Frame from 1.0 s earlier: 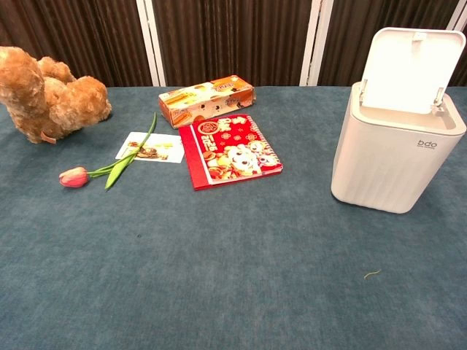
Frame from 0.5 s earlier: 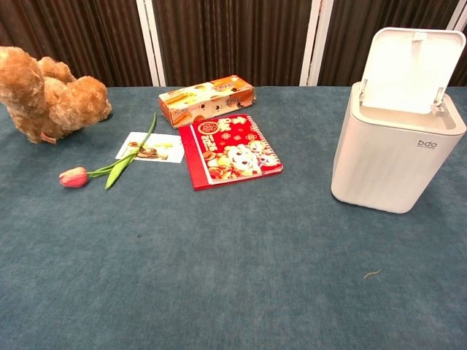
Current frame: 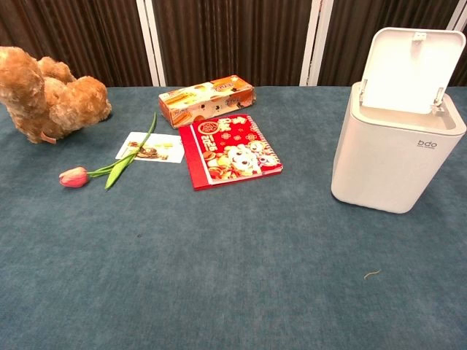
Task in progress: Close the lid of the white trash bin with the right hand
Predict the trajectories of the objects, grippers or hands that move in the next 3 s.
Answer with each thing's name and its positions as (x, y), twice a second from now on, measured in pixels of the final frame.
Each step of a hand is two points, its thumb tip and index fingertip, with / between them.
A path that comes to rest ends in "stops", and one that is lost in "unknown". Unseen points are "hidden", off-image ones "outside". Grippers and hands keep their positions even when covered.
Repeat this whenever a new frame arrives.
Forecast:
white trash bin lid: (411, 70) (411, 70) (411, 71) (413, 81) (407, 102) (406, 106) (406, 106)
right robot hand: outside (449, 46)/(417, 9) (449, 57)/(422, 23) (460, 88)/(418, 54) (455, 129)/(406, 103) (462, 90)/(418, 62) outside

